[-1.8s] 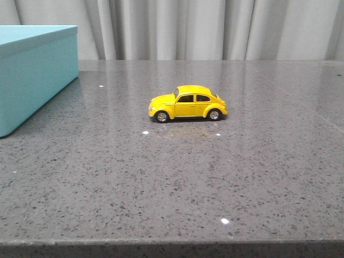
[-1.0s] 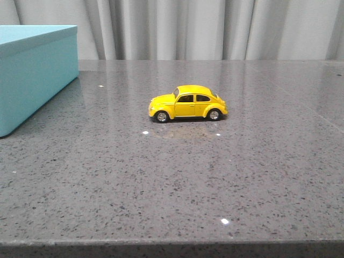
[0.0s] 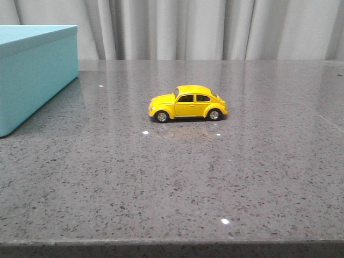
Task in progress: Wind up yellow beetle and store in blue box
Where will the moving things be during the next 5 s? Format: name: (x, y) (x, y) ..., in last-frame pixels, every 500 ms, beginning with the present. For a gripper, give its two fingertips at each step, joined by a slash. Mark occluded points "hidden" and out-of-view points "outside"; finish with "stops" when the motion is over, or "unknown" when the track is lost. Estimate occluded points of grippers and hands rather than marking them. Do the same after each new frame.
yellow toy beetle car: (188, 104) (188, 104) (188, 104) (188, 104) (188, 104) (188, 104) (188, 104) (184, 104) (193, 104) (221, 103) (255, 103)
robot's right gripper: outside outside outside outside outside/(273, 1) (184, 33)/(225, 40) (166, 67)/(206, 73) (159, 83)/(196, 89) (168, 88)/(206, 91) (194, 85)/(231, 84) (254, 86)/(295, 84)

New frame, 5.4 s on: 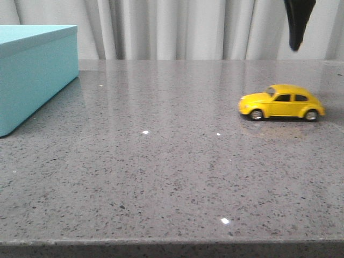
yellow toy beetle car: (282, 103) (130, 101) (105, 101) (79, 100) (69, 100) (69, 100) (69, 100) (69, 100) (88, 65) hidden hidden
robot's left gripper: outside outside outside outside outside/(66, 8) (81, 50)/(80, 71) (86, 85)/(84, 106) (86, 91)/(85, 104) (101, 59)/(101, 71) outside outside
robot's right gripper: (283, 42)/(329, 42) outside outside outside stops

